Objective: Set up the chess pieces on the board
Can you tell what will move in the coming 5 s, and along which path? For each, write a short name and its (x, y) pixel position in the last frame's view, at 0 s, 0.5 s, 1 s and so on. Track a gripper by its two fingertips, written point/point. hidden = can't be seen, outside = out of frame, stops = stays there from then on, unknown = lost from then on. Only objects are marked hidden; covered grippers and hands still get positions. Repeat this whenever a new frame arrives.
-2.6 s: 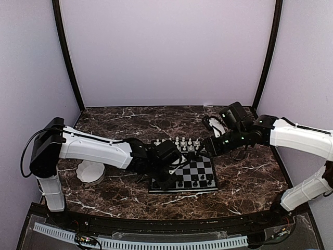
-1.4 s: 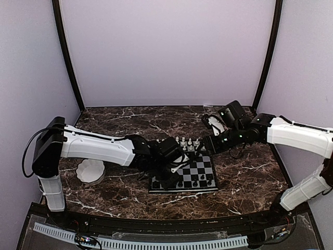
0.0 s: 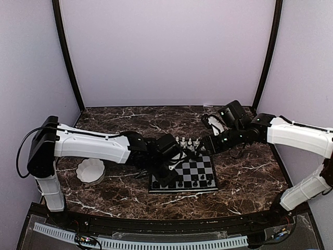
black pawn: (194, 157) (194, 157) (194, 157) (194, 157) (194, 157) (198, 161) (191, 168) (187, 173) (187, 176) stops
left gripper: (168, 180)/(173, 178) (167, 162)/(172, 160) (166, 152)/(171, 149) (165, 152)/(169, 149) (162, 153)/(167, 150) (165, 152)/(170, 149) stops
right gripper: (197, 151)/(200, 154) (194, 153)/(198, 156) (192, 156)/(197, 158) (193, 156)/(196, 158) (193, 157)/(196, 158) (197, 160)/(199, 161) (190, 167)/(192, 168) (185, 171)/(188, 172) (185, 174)/(188, 175) (184, 174)/(188, 175) (193, 158)/(197, 160)

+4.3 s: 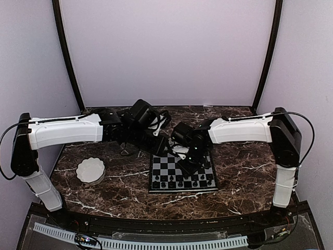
black pawn: hidden hidden (197, 159) (197, 159) (197, 159) (197, 159) (194, 163) (193, 165) (193, 166) (193, 165) (194, 160)
left gripper: (164, 154)/(170, 151) (165, 154)/(170, 151) (165, 154)/(170, 151) (163, 155)/(168, 151) (160, 154)/(165, 151) (160, 155)/(165, 152) (160, 155)/(165, 152) (160, 155)/(165, 152) (160, 155)/(165, 152) (161, 152)/(166, 149) (164, 143)/(168, 140)
right gripper: (185, 175)/(188, 176) (189, 165)/(193, 166) (194, 151)/(199, 153) (192, 153)/(197, 155) (193, 157)/(197, 159) (194, 159)/(197, 160) (192, 163)/(195, 164) (191, 164)/(194, 166) (190, 165)/(194, 167) (191, 164)/(194, 165) (193, 159)/(196, 160)

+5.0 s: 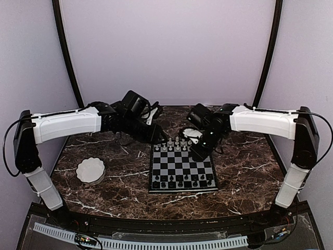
black pawn: (195, 159) (183, 152) (178, 150) (179, 152) (191, 161) hidden hidden hidden hidden hidden hidden
left gripper: (164, 143)/(169, 140) (173, 146)/(176, 141) (175, 150)/(177, 147) (177, 152)/(179, 150) (188, 165)/(190, 163) (183, 181)/(185, 180) (180, 180)/(183, 179) stops
right gripper: (193, 158)/(196, 160) (182, 151)/(185, 153) (179, 151)/(182, 153) (187, 159)/(192, 161) (204, 152)/(207, 154) (207, 152)/(211, 155) stops

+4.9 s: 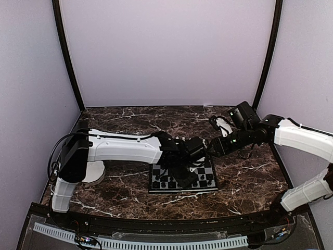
black pawn: hidden hidden hidden (191, 154) (191, 154) (191, 154) (191, 154) (191, 157) (191, 159) (191, 161) (190, 164)
left gripper: (179, 181)/(182, 180) (178, 181)/(183, 180) (179, 179)/(184, 178) (176, 132)/(180, 128) (166, 145)/(171, 142) (166, 146)/(172, 143) (166, 147)/(172, 144) (166, 149)/(171, 146) (167, 152)/(172, 149) (172, 156)/(177, 153) (178, 161)/(182, 157)
right gripper: (208, 152)/(211, 155) (208, 152)/(211, 155) (206, 150)/(210, 153) (199, 151)/(203, 154) (193, 148)/(197, 151) (190, 148)/(195, 151) (190, 150)/(194, 152) (190, 154)/(194, 156) (191, 158)/(194, 159) (191, 160)/(193, 161) (191, 162)/(193, 164)

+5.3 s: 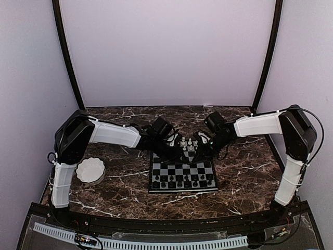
black pawn: (190, 164) (190, 164) (192, 163) (204, 164) (223, 171) (239, 176) (240, 176) (240, 176) (238, 176) (233, 172) (209, 147)
left gripper: (184, 164)/(187, 160) (187, 164)/(189, 161) (188, 163)/(190, 160) (189, 157)/(192, 154) (188, 153)/(193, 151) (186, 148)/(191, 146) (185, 146)/(190, 143) (183, 148)/(188, 145) (183, 150)/(187, 147) (182, 148)/(187, 145) (179, 130)/(183, 126)
right gripper: (191, 162)/(193, 164) (191, 162)/(193, 164) (192, 158)/(195, 161) (198, 142)/(201, 144) (208, 141)/(213, 143) (226, 160)/(231, 161) (235, 174)/(240, 174) (235, 176)/(241, 176) (234, 177)/(239, 176) (231, 173)/(234, 173) (208, 146)/(211, 148)

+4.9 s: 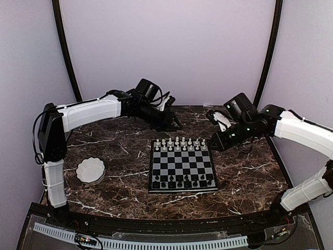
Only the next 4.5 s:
black pawn: (211, 147) (198, 141) (189, 134) (187, 132) (187, 132) (197, 139) hidden hidden hidden hidden
left gripper: (178, 130)/(183, 127) (182, 126)/(186, 121) (185, 125)/(189, 119) (187, 127)/(190, 121) (187, 128)/(190, 124) (196, 139)/(198, 136) (199, 162)/(202, 160) (197, 179)/(200, 177) (196, 181)/(198, 180) (195, 182)/(197, 181)
right gripper: (210, 146)/(212, 149) (197, 140)/(200, 142) (188, 133)/(191, 136) (186, 131)/(189, 134) (186, 131)/(189, 134) (213, 125)/(216, 128) (227, 133)/(229, 136) (228, 143)/(232, 146) (229, 145)/(232, 149) (229, 146)/(232, 150)

